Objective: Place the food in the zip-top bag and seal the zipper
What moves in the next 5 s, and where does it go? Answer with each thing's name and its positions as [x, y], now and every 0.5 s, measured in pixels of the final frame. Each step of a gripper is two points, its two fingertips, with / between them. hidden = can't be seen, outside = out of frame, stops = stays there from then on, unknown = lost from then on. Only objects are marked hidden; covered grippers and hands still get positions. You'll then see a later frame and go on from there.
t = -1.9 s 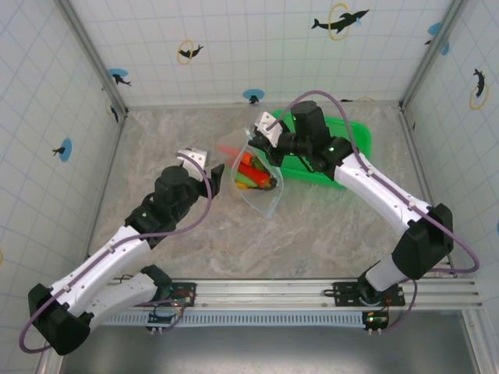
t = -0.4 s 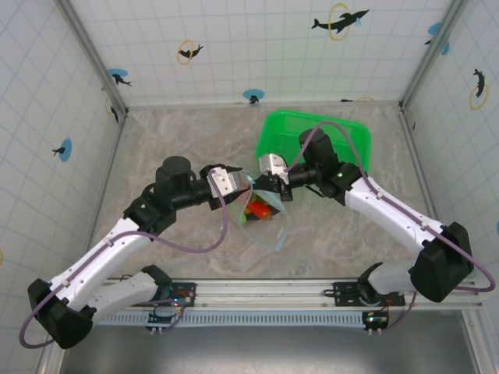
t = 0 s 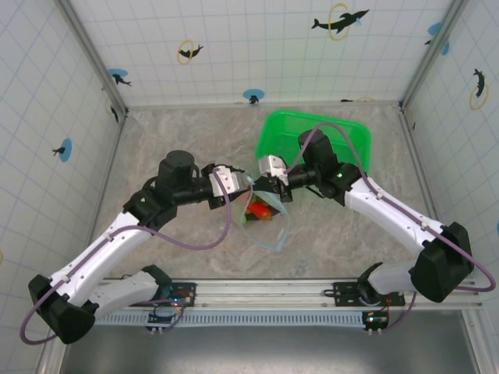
clear zip-top bag with blue zipper: [257, 206] [257, 206] [257, 200] [261, 190] [263, 192] [265, 200] [266, 209] stops
light green toy cucumber: [245, 212] [242, 213] [238, 215] [242, 212] [247, 213] [247, 220] [247, 228] [249, 229] [253, 232] stops
orange toy carrot: [243, 189] [238, 184] [234, 190] [234, 190] [237, 191] [238, 197] [239, 203] [237, 208] [233, 213] stops
red toy pepper: [257, 209] [257, 211] [252, 209] [254, 201] [258, 201] [259, 210] [260, 218] [258, 219] stops
yellow-orange round toy fruit: [248, 210] [247, 211] hidden hidden hidden hidden hidden hidden [253, 236] stops
dark purple toy eggplant: [269, 211] [271, 213] [271, 206] [274, 192] [278, 192] [281, 204] [284, 216] [283, 211] [282, 205] stops
robot's left gripper: [243, 172]/[248, 189] [246, 185]/[247, 186] [241, 173]/[241, 174] [235, 159]/[235, 159] [243, 172]/[243, 172] [248, 179]/[248, 179] [248, 180]/[248, 181] [245, 177]/[249, 187] [249, 184]/[250, 186] [249, 180]/[250, 183] [249, 179]/[250, 184]
robot's right gripper: [249, 189]/[249, 189] [251, 193]/[251, 192] [260, 209]/[265, 190] [283, 158]/[296, 143] [264, 174]/[269, 158] [250, 185]/[251, 176] [249, 179]/[249, 177] stops

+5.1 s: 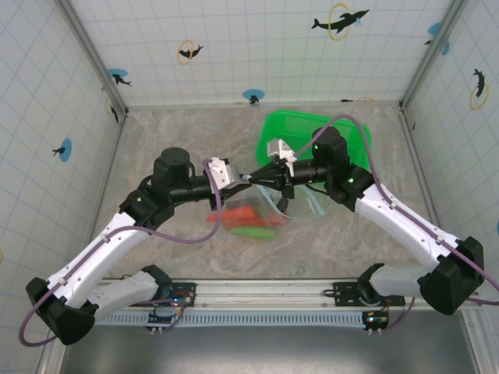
clear zip-top bag with blue zipper: [263, 209] [263, 209] [261, 209] [255, 208] [245, 202] [241, 198] [243, 197] [252, 208] [253, 208] [227, 199] [225, 199]
light green toy cucumber: [253, 232] [253, 232] [252, 232] [248, 230] [236, 224] [230, 220] [236, 219] [254, 230] [263, 237] [231, 216] [227, 217]
orange toy carrot: [233, 213] [233, 214] [232, 214] [230, 212] [220, 206] [214, 204] [215, 205] [228, 222] [239, 235] [218, 229] [211, 228]
red toy pepper: [256, 221] [256, 221] [255, 221] [254, 219] [246, 213] [240, 208] [244, 206] [260, 214] [258, 227] [222, 206] [214, 208]
yellow-orange round toy fruit: [253, 236] [253, 236] [252, 236] [250, 235] [241, 229] [236, 226] [242, 224] [262, 232] [277, 241] [256, 213] [251, 211]
dark purple toy eggplant: [282, 205] [282, 204] [280, 204] [271, 205] [263, 200] [258, 194] [262, 192] [273, 198] [277, 204] [241, 188] [236, 185]
robot's left gripper: [249, 178]/[250, 185] [249, 183]/[250, 183] [247, 182]/[247, 182] [236, 180]/[236, 180] [216, 169]/[216, 170] [203, 167]/[204, 167] [202, 166]/[203, 166] [214, 185]/[214, 185] [209, 196]/[209, 196] [177, 196]/[177, 196] [168, 199]/[185, 187]
robot's right gripper: [250, 180]/[250, 178] [250, 181]/[250, 179] [253, 181]/[253, 179] [262, 187]/[262, 185] [276, 195]/[276, 194] [287, 194]/[288, 192] [298, 191]/[299, 190] [306, 191]/[308, 189] [299, 190]/[315, 176] [301, 186]/[328, 168] [306, 186]/[335, 170]

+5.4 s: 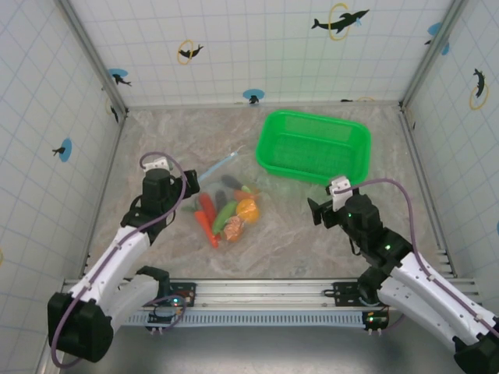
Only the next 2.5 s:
robot's left gripper: [169, 181]/[194, 172] [164, 195]/[191, 192] [143, 196]/[170, 188] [145, 195]/[171, 190] [149, 196]/[175, 192] [149, 196]/[175, 192]
robot's right gripper: [309, 199]/[337, 187] [320, 207]/[347, 198] [342, 188]/[371, 187] [341, 189]/[368, 189] [342, 192]/[370, 194] [343, 193]/[370, 195]

